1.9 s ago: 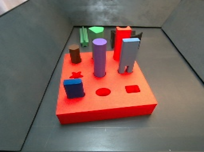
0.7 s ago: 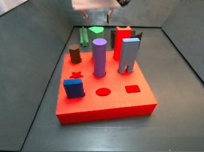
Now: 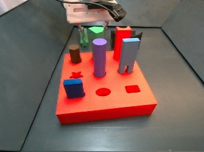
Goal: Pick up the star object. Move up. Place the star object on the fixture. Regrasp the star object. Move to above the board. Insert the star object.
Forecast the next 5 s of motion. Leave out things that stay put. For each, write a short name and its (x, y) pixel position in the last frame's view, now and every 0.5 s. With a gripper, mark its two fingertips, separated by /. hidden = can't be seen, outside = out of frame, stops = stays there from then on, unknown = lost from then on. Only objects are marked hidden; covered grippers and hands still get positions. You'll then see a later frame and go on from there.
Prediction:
green star peg: (84, 37) (83, 37) (82, 37) (82, 37) (81, 37) (81, 37) (80, 36) (80, 31) (79, 22) (77, 10) (76, 0)
gripper: (103, 36)/(85, 37) (98, 30)/(80, 31) (95, 39)/(77, 40) (89, 42)/(72, 43) (86, 44)/(78, 45) (86, 43)/(79, 44) (85, 44)/(78, 45) (85, 38)/(77, 39) (85, 30)/(76, 30) (84, 18)/(75, 19) (83, 4)/(73, 5)

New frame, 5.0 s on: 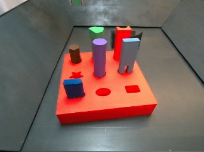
green star peg: (76, 0) (85, 1) (94, 3) (104, 4) (113, 4) (121, 5) (126, 9) (126, 12) (125, 22) (125, 31) (125, 32)
gripper: (83, 4)/(73, 5) (90, 6)/(80, 6) (100, 8)/(90, 9) (110, 10)/(100, 10) (120, 7)/(109, 8) (129, 6)/(119, 7) (136, 6)/(125, 6) (136, 7)/(126, 6) (134, 22)/(124, 21) (133, 30)/(124, 30) (138, 30)/(120, 30)

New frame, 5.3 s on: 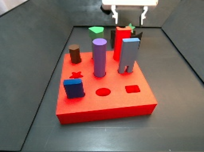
gripper: (141, 25)/(119, 25) (145, 7)/(121, 7) outside outside outside outside outside outside outside (144, 2)/(121, 1) (141, 21)/(120, 22)

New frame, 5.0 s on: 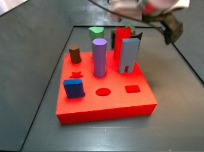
green star peg: (126, 34) (128, 25) (130, 16) hidden hidden hidden hidden (103, 2) (100, 3) (94, 3) (93, 3)
gripper: (141, 21)/(120, 22) (135, 33)/(123, 33) (136, 21)/(127, 21) (138, 0)/(128, 0) outside outside outside outside outside outside outside

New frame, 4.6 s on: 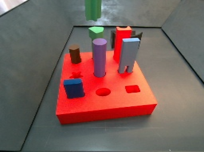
green star peg: (93, 3) (93, 3) (93, 4) (92, 4) (92, 5) (93, 8) (93, 11) (94, 13) (92, 13) (81, 14) (77, 18)

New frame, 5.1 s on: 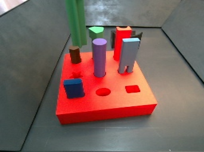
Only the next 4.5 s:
green star peg: (76, 19) (74, 30) (72, 41) (72, 45) (73, 45) (73, 46) (74, 48) (72, 49) (74, 53) (79, 61)
red peg board: (105, 87) (105, 87) (105, 87) (105, 87) (105, 87) (105, 87) (105, 87) (104, 87) (106, 88) (110, 88)
gripper: outside (85, 14)/(68, 12) (78, 36)/(63, 32) (81, 39)/(66, 35) (81, 38)/(66, 35) (82, 42)/(68, 39) (83, 42)/(68, 39) (79, 43)/(65, 39) (83, 49)/(69, 44) (89, 58)/(76, 54)

